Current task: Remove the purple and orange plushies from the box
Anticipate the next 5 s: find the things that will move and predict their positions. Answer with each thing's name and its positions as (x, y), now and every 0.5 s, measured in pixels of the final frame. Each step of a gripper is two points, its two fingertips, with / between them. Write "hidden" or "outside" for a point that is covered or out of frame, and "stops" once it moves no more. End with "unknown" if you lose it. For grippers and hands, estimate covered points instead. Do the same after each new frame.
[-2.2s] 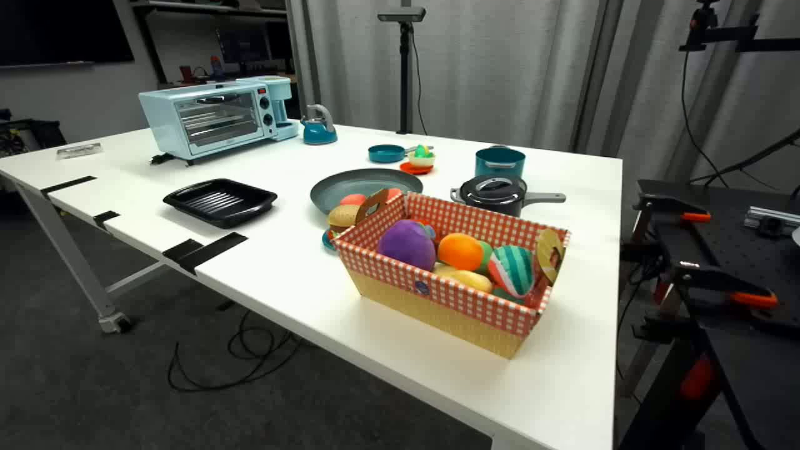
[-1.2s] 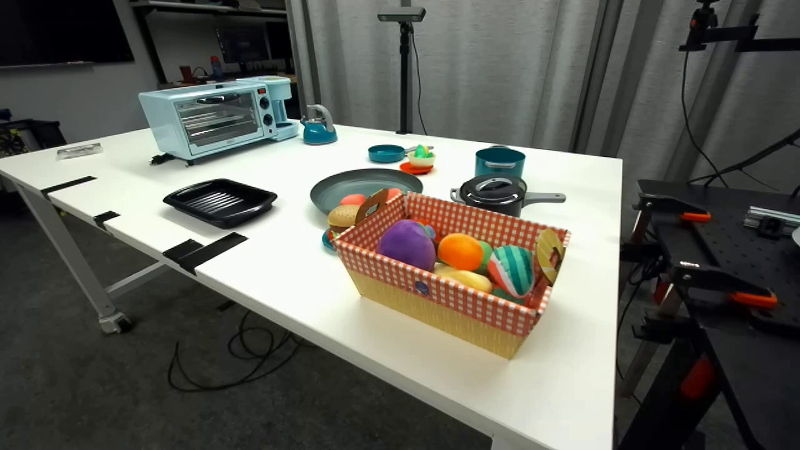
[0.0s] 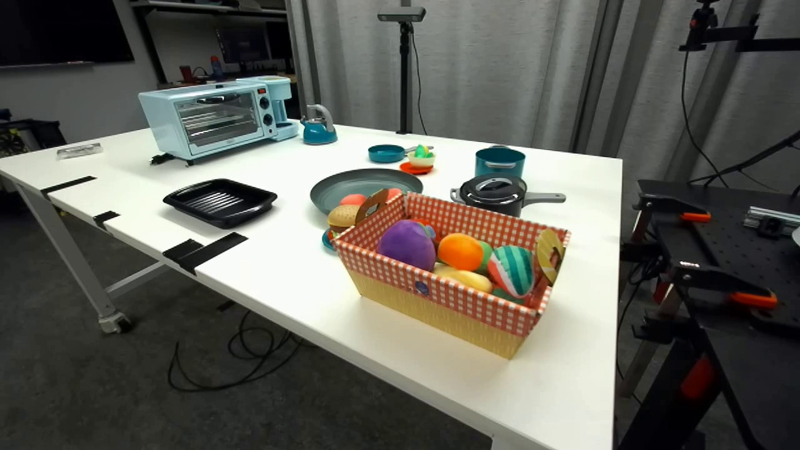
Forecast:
purple plushie: (406, 248) (406, 248) (406, 248) (406, 248) (406, 248) (406, 248) (407, 247) (412, 246) (412, 242) (412, 208) (412, 174)
gripper: outside (525, 6)/(520, 13) (481, 71)/(463, 90) (453, 133)/(430, 159) (435, 167)/(409, 197) (421, 192)/(393, 225) (412, 213)/(384, 248) (415, 229)/(394, 256) (409, 237)/(400, 249) (403, 207)/(395, 214) (401, 157)/(392, 162)

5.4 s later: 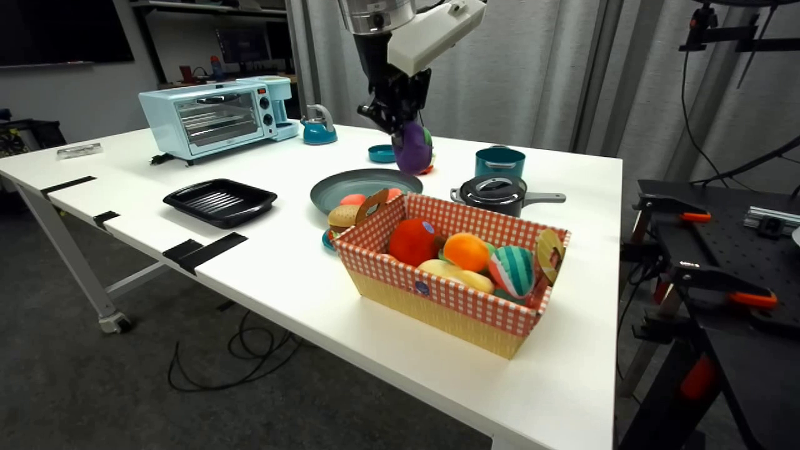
purple plushie: (412, 148) (412, 143) (411, 138) (397, 130) (390, 160) (372, 178) (346, 188) stops
gripper: (410, 139)/(402, 146) (419, 131)/(411, 138) (411, 129)/(403, 136) (398, 121)/(390, 128) (390, 111)/(369, 128) (393, 105)/(358, 134) (390, 117)/(352, 146) (394, 127)/(355, 158) (403, 126)/(358, 157) (424, 144)/(375, 177) (455, 178)/(407, 213)

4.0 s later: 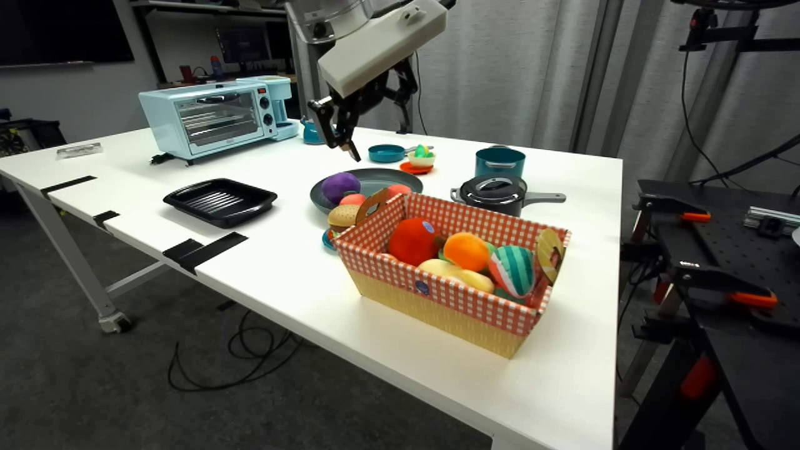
orange plushie: (466, 252) (466, 252) (466, 252) (466, 252) (466, 252) (466, 252) (466, 252) (463, 244) (455, 219) (447, 193) (429, 165)
gripper: (403, 126)/(358, 157) (424, 144)/(375, 177) (455, 178)/(407, 213) (479, 195)/(433, 233) (482, 202)/(438, 241) (478, 214)/(436, 252) (482, 224)/(442, 263) (482, 238)/(451, 270) (471, 247)/(457, 261) (455, 207)/(445, 215) (436, 167)/(426, 174)

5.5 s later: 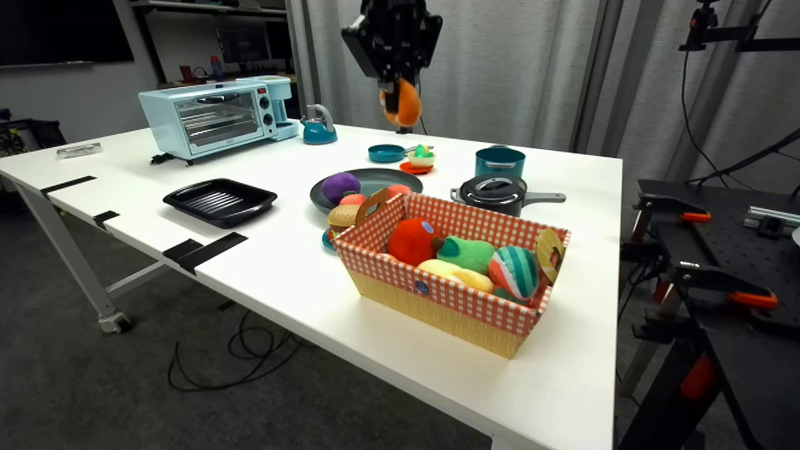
orange plushie: (400, 103) (354, 20) (356, 22) (363, 32) (367, 41) (359, 58) (391, 126) (446, 191) stops
gripper: (406, 106)/(395, 110) (360, 25)/(346, 24) (363, 25)/(349, 23) (371, 45)/(358, 45) (373, 47)/(361, 48) (367, 48)/(350, 49) (372, 33)/(325, 35) (359, 21)/(303, 21) outside outside (475, 4)/(438, 16)

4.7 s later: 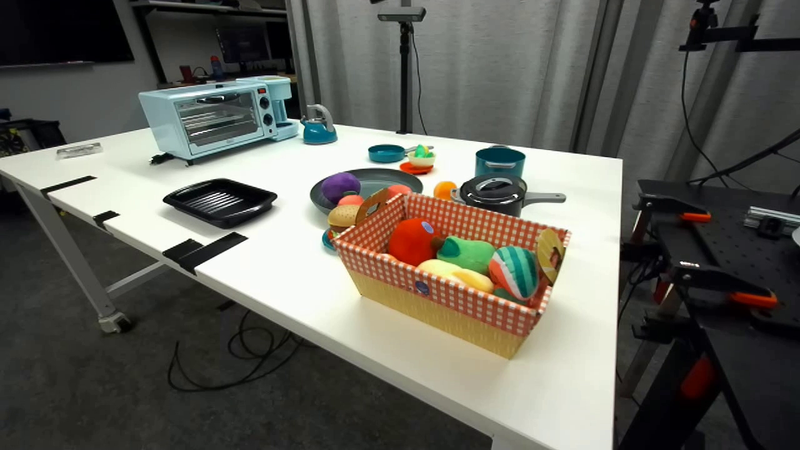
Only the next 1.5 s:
gripper: outside/(383, 1) (519, 19)/(490, 36) (598, 37)/(581, 60) (611, 34)/(595, 57)

